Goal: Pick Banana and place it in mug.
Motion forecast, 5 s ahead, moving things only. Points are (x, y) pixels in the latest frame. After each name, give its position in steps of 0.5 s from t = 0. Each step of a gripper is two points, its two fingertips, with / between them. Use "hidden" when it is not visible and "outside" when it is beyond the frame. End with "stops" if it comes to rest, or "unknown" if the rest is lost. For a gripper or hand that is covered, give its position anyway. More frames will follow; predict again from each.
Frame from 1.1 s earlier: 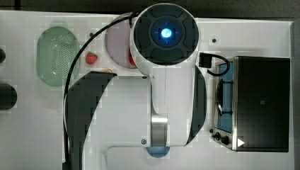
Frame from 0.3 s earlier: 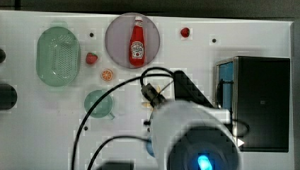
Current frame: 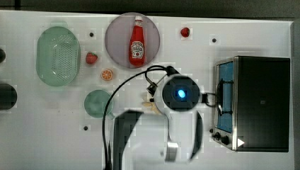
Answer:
peeled yellow banana: (154, 101) (154, 101) hidden hidden hidden hidden (101, 90) (81, 116) (90, 109) (99, 103) hidden
gripper: (175, 112)/(156, 94) (170, 108)/(152, 99) (165, 104)/(147, 97) (162, 103)/(151, 98) (158, 99)/(150, 96) (164, 101)/(153, 97) (103, 101)/(89, 95) (90, 128)/(81, 123) (98, 110)/(87, 102) (96, 113)/(77, 100) (109, 106)/(89, 86)

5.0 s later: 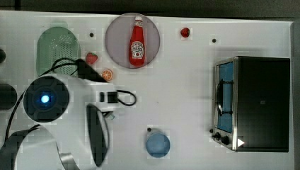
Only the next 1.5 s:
gripper: (105, 106)/(86, 87) (150, 112)/(131, 86) (181, 121)/(162, 92) (174, 117)/(155, 90)

